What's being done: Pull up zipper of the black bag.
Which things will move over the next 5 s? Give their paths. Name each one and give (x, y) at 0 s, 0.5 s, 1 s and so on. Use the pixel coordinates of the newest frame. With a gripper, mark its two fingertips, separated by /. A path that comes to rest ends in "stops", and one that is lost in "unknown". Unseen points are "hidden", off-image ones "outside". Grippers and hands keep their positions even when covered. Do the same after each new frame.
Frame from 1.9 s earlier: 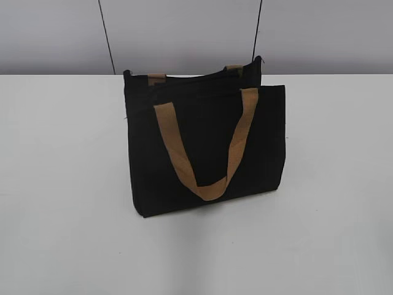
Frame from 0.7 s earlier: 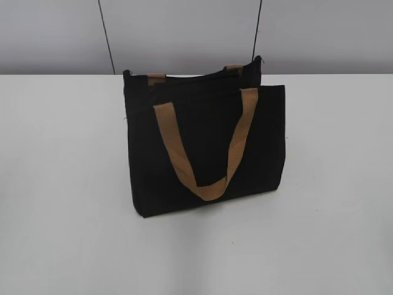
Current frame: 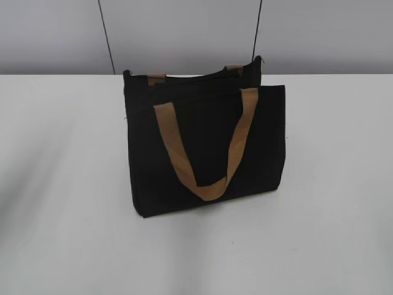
metal zipper pull with ring: hidden hidden hidden hidden hidden hidden (122, 109) (128, 101) (131, 96) (132, 93) (133, 91)
robot's left gripper: outside (35, 78)/(50, 82) (84, 123)/(99, 130) (112, 148)/(127, 158) (129, 150)/(142, 161) (140, 153)/(141, 154) (127, 134)/(127, 134) (105, 99)/(105, 99) (97, 80)/(97, 80) (97, 62)/(97, 62) (97, 56)/(97, 56)
robot's right gripper: outside outside outside outside outside outside outside outside outside outside (284, 163)/(299, 143)

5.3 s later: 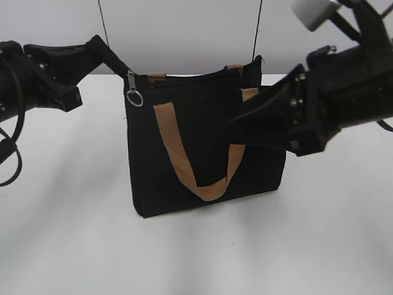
metal zipper pull with ring: (134, 90) (134, 89) (135, 85) (135, 83) (135, 82) (135, 82) (134, 85) (135, 88) (157, 87) (197, 82) (242, 75)
robot's left gripper: (97, 55)/(97, 56) (97, 55)/(97, 55) (97, 53)/(97, 53) (97, 49)/(97, 49) (97, 49)/(97, 49) (97, 49)/(97, 49) (95, 71)/(96, 71) (84, 108)/(84, 108) (81, 113)/(81, 113) stops
robot's right gripper: (230, 131)/(243, 114) (159, 115)/(171, 99) (149, 107)/(160, 95) (145, 102)/(157, 93) (131, 100)/(142, 92) (137, 91)/(140, 89) (144, 91)/(144, 91) (147, 88)/(147, 88) (168, 87)/(168, 87) (208, 87)/(208, 87) (253, 80)/(253, 80)

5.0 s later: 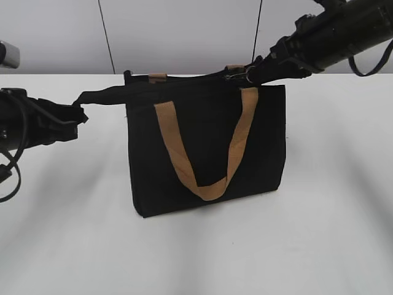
robot's left gripper: (81, 114)/(81, 114) (80, 115)/(80, 115) (51, 113)/(77, 116) outside/(13, 126) outside outside outside stops
robot's right gripper: (253, 80)/(253, 80) (259, 81)/(259, 81) (256, 67)/(272, 64) (268, 67)/(287, 61) (296, 58)/(316, 47) (381, 156)/outside outside stops

